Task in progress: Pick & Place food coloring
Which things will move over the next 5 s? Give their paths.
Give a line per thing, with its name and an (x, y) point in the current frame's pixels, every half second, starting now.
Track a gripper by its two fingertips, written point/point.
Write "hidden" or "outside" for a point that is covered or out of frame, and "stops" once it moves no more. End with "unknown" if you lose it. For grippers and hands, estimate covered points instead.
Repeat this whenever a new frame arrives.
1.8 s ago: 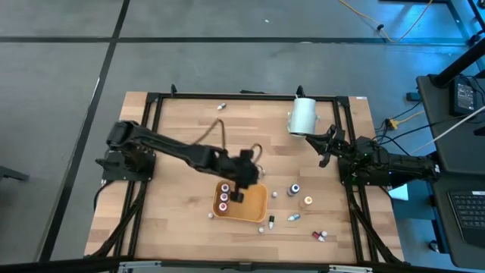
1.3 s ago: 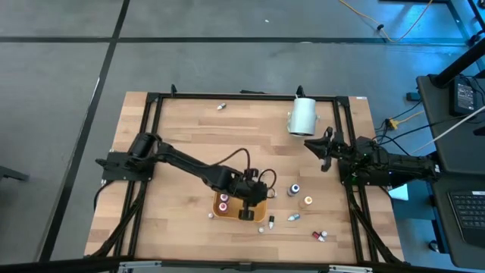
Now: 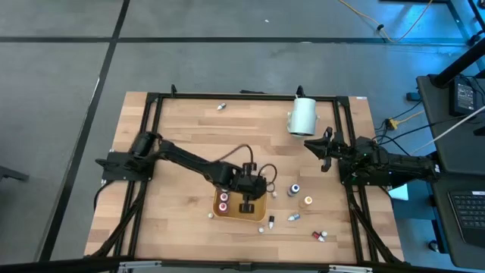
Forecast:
robot's left gripper: (259, 188)/(259, 193) (249, 135)/(249, 141) (218, 89)/(222, 96) (213, 95)/(220, 101) (222, 95)/(228, 102) (220, 100)/(226, 107) (221, 106)/(225, 111) (221, 106)/(222, 108) (236, 108)/(237, 110) (255, 165)/(256, 168) (256, 199)/(256, 202)

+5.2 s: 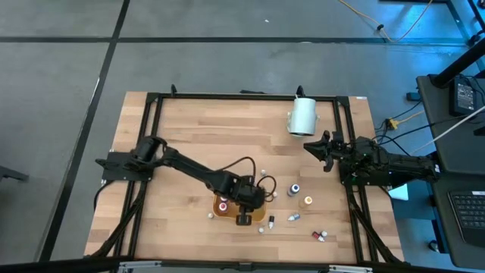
robot's left gripper: (255, 204)/(254, 207) (253, 204)/(253, 208) (253, 204)/(253, 208) (255, 197)/(254, 204) (258, 165)/(257, 172) (231, 130)/(232, 137) (216, 108)/(218, 114) (211, 99)/(214, 104) (210, 103)/(213, 107) stops
robot's right gripper: (304, 147)/(304, 145) (304, 147)/(304, 145) (304, 147)/(304, 145) (307, 143)/(307, 141) (316, 134)/(315, 132) (319, 126)/(319, 120) (319, 117)/(324, 108) (274, 149)/(276, 137) (266, 175)/(264, 164) (263, 176)/(262, 167) (262, 167)/(262, 165)

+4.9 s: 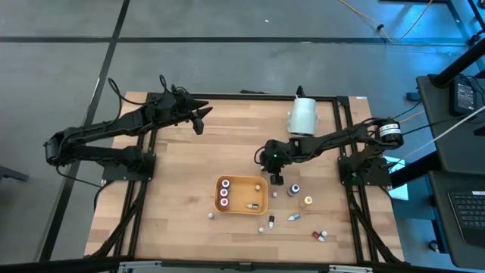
robot's left gripper: (209, 103)/(213, 107) (216, 116)/(218, 121) (219, 154)/(219, 160) (218, 182)/(219, 188) (217, 192)/(219, 198) (214, 195)/(215, 201) (207, 204)/(208, 210) (213, 212)/(213, 219) (211, 214)/(212, 220) stops
robot's right gripper: (262, 170)/(262, 168) (262, 155)/(262, 152) (253, 186)/(253, 183) (252, 196)/(252, 192) (252, 199)/(252, 195) (253, 204)/(252, 195) (261, 188)/(260, 175) (268, 173)/(270, 160) stops

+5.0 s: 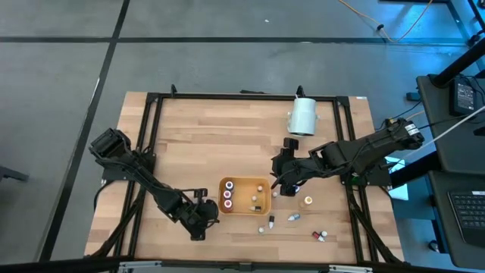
small white cap: hidden (223, 210) hidden hidden hidden hidden (251, 187) (251, 187) (251, 187) (251, 187) hidden
blue food coloring bottle: (293, 190) hidden (293, 190) (293, 190) (293, 190) (293, 190) (293, 190) hidden (290, 184) (255, 178) (236, 185)
robot's left gripper: (213, 216)/(212, 218) (223, 209)/(224, 211) (249, 186)/(250, 187) (254, 187)/(254, 188) (254, 185)/(254, 189) (255, 185)/(255, 188) (260, 177)/(260, 181) (255, 169)/(255, 172) (236, 169)/(237, 172) (227, 172)/(227, 175) (225, 177)/(225, 180)
robot's right gripper: (271, 173)/(272, 161) (277, 172)/(278, 159) (288, 173)/(290, 160) (291, 177)/(293, 164) (294, 183)/(296, 171) (299, 190)/(300, 179) (296, 194)/(297, 183) (293, 192)/(294, 185) (291, 185)/(292, 179) (258, 180)/(258, 173) (243, 190)/(243, 184)

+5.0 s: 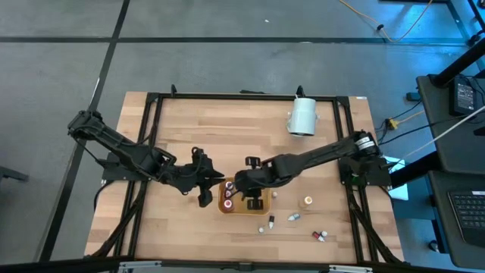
robot's right gripper: (243, 190)/(243, 184) (241, 190)/(241, 183) (241, 190)/(241, 183) (241, 186)/(241, 178) (276, 191)/(276, 183) (278, 200)/(277, 186) (275, 201)/(274, 189) (274, 198)/(274, 193) (283, 187)/(283, 185) (261, 189)/(262, 186) (251, 197)/(251, 195)

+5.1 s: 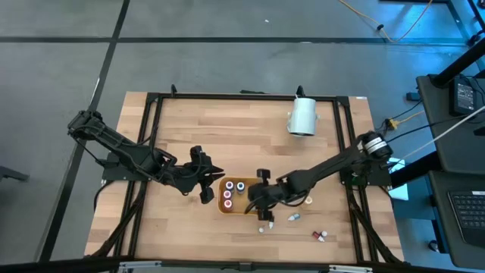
yellow food coloring bottle: (306, 202) (306, 202) (306, 202) (306, 202) (306, 202) (306, 202) hidden hidden (285, 184) (254, 199) hidden
robot's left gripper: (224, 171)/(225, 174) (224, 171)/(225, 174) (224, 171)/(225, 174) (224, 171)/(225, 174) (224, 171)/(225, 174) (224, 170)/(225, 173) (224, 170)/(225, 173) (224, 170)/(225, 173) (224, 170)/(225, 173) (224, 176)/(225, 179) (223, 183)/(223, 186)
robot's right gripper: (251, 198)/(251, 195) (250, 199)/(250, 195) (250, 199)/(250, 193) (265, 194)/(264, 187) (308, 201)/(308, 195) (311, 206)/(312, 191) (307, 207)/(308, 196) (310, 201)/(311, 195) (285, 188)/(285, 182) (255, 202)/(254, 196) (244, 202)/(244, 196)

